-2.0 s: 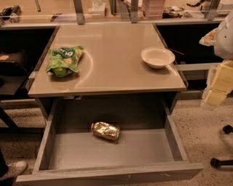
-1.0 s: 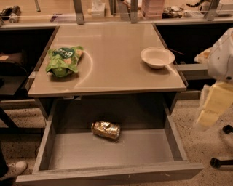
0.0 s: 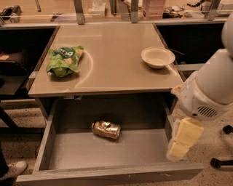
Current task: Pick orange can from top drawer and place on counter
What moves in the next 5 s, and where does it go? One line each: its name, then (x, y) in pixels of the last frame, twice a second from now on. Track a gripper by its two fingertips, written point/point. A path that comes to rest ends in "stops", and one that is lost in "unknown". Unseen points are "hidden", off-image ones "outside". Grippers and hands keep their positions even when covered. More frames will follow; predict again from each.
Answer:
robot gripper: (173, 159)/(172, 91) (145, 164)/(152, 105) (135, 166)/(145, 109) (124, 160)/(137, 108) (112, 155)/(126, 108) (108, 157)/(123, 110) (102, 155)/(119, 111) (100, 151)/(117, 110) (99, 148)/(115, 110) (96, 149)/(113, 112) (93, 149)/(110, 113)

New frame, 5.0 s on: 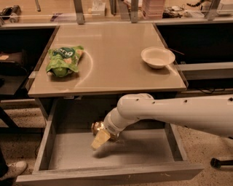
orange can: (106, 131) (105, 131) (104, 133) (107, 132) (109, 124) (111, 113) (112, 102) (105, 85) (102, 72) (105, 66) (106, 63)
robot gripper: (93, 149)/(110, 113) (96, 144)/(108, 119) (98, 139)/(105, 126) (101, 138)/(108, 124) (102, 131)/(109, 116) (102, 121)/(110, 105) (102, 110)/(111, 94) (96, 93)/(104, 77) (94, 80)/(101, 65) (96, 72)/(104, 59) (98, 69)/(104, 56)

